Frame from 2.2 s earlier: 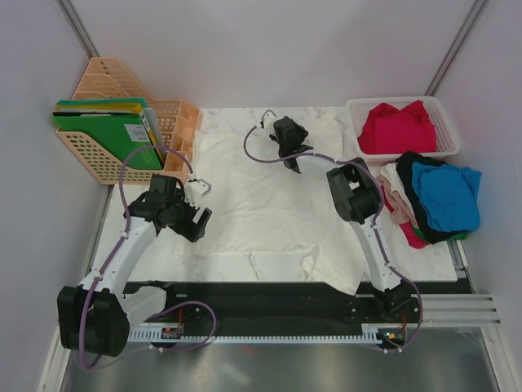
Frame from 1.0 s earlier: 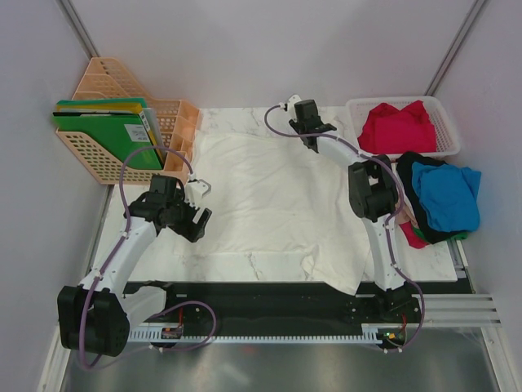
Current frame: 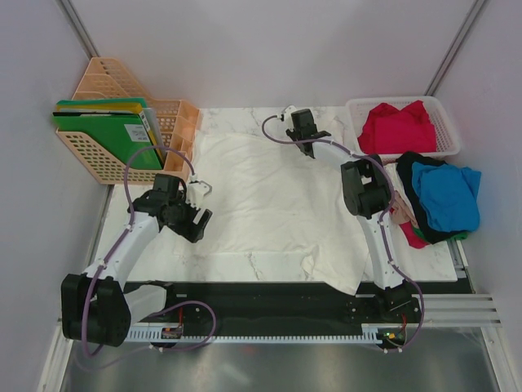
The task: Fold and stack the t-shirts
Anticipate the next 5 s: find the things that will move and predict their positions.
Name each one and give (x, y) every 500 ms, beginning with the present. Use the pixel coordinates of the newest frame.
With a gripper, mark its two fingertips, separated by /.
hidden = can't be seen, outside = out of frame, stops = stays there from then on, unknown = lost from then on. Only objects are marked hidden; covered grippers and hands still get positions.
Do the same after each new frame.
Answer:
robot's left gripper: (183, 222)/(202, 236) (183, 223)/(202, 237) (183, 225)/(202, 238) (183, 224)/(202, 237) (183, 223)/(202, 237) (184, 216)/(203, 231) (207, 190)/(223, 204) (211, 208)/(226, 222) (209, 214)/(224, 229) stops
robot's right gripper: (306, 142)/(313, 137) (310, 140)/(310, 140) (303, 125)/(303, 125) (298, 126)/(311, 111) (315, 124)/(333, 112) (307, 156)/(326, 137) (307, 159)/(327, 145) (308, 138)/(328, 125) (316, 138)/(336, 127) (322, 146)/(343, 134) (331, 134)/(354, 123)

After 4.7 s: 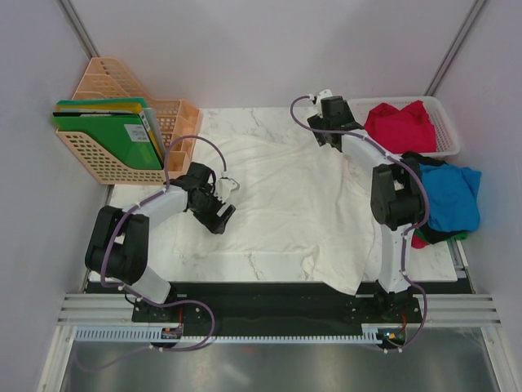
robot's left gripper: (209, 216)/(223, 231) (204, 204)/(220, 221) (184, 221)/(200, 244) (173, 244)/(183, 269) (179, 244)/(187, 269) (179, 230)/(187, 255) (186, 242)/(186, 242) (183, 240)/(183, 240) (181, 245)/(181, 245) stops
robot's right gripper: (326, 135)/(348, 125) (349, 163)/(370, 148) (358, 220)/(378, 199) (354, 253)/(367, 233) (357, 275)/(363, 254) (357, 276)/(362, 255) (357, 276)/(363, 255) (359, 273)/(364, 253) (356, 278)/(360, 256) (334, 274)/(337, 252) (338, 280)/(338, 256)

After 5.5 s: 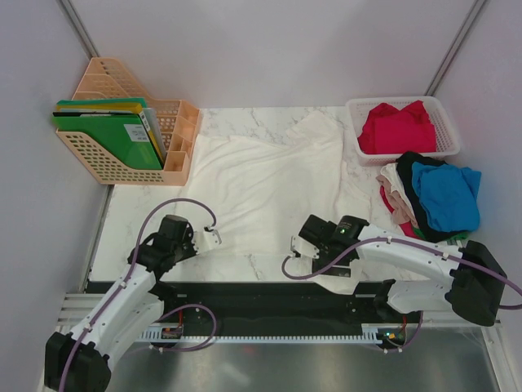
robot's left gripper: (180, 245)/(180, 245) (179, 243)/(179, 243) (179, 243)/(179, 243) (179, 241)/(179, 241) (178, 241)/(178, 241) (170, 233)/(180, 253) (162, 213)/(178, 234) (168, 218)/(186, 240) (169, 222)/(186, 244) stops
robot's right gripper: (342, 269)/(343, 244) (311, 269)/(310, 245) (306, 280)/(303, 257) (307, 277)/(307, 277) (316, 274)/(313, 262) (318, 266)/(316, 243) (333, 229)/(341, 210) (332, 169)/(344, 161) (341, 168)/(355, 161) stops

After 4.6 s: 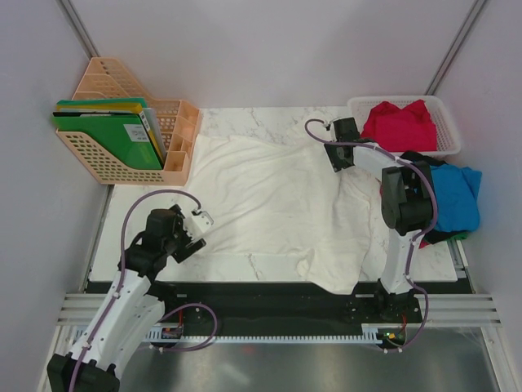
robot's left gripper: (169, 221)/(186, 244) (169, 224)/(186, 246) (170, 225)/(187, 247) (185, 215)/(202, 235) (196, 223)/(211, 243) (196, 225)/(210, 246) (196, 227)/(211, 248) (199, 224)/(213, 245) stops
robot's right gripper: (341, 166)/(356, 160) (341, 167)/(356, 161) (337, 152)/(357, 144) (329, 165)/(345, 157) (319, 141)/(335, 135) (323, 144)/(340, 140) (329, 144)/(329, 144) (313, 152)/(331, 147) (308, 150)/(322, 146) (309, 143)/(324, 139) (307, 132)/(322, 127)

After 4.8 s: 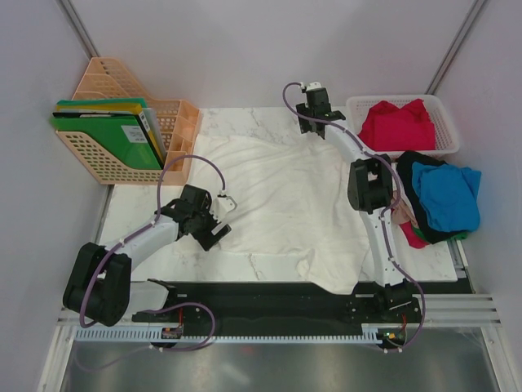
robot's right gripper: (306, 127)/(322, 123) (310, 129)/(325, 124) (325, 126)/(338, 119) (328, 125)/(341, 119) (328, 124)/(340, 118) (326, 65)/(346, 63) (362, 133)/(393, 122) (384, 202)/(384, 202) (361, 193)/(361, 193) (350, 184)/(350, 184) (361, 187)/(361, 187)

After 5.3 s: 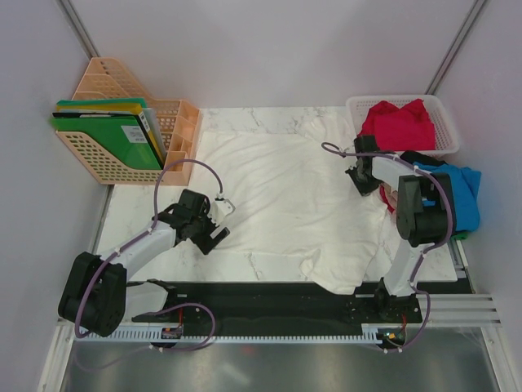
robot's left gripper: (199, 225)/(215, 245) (199, 226)/(215, 246) (199, 226)/(215, 245) (199, 226)/(215, 246) (199, 226)/(215, 246) (199, 226)/(215, 246) (199, 226)/(215, 246) (199, 226)/(215, 246) (199, 226)/(215, 246) (196, 226)/(212, 246) (176, 186)/(200, 207)
robot's right gripper: (367, 194)/(367, 194) (367, 195)/(367, 195) (377, 160)/(377, 160) (370, 186)/(370, 186) (363, 168)/(363, 168) (366, 175)/(366, 175) (368, 174)/(368, 174) (379, 175)/(379, 175) (379, 166)/(379, 166) (373, 147)/(398, 141) (366, 176)/(395, 168)

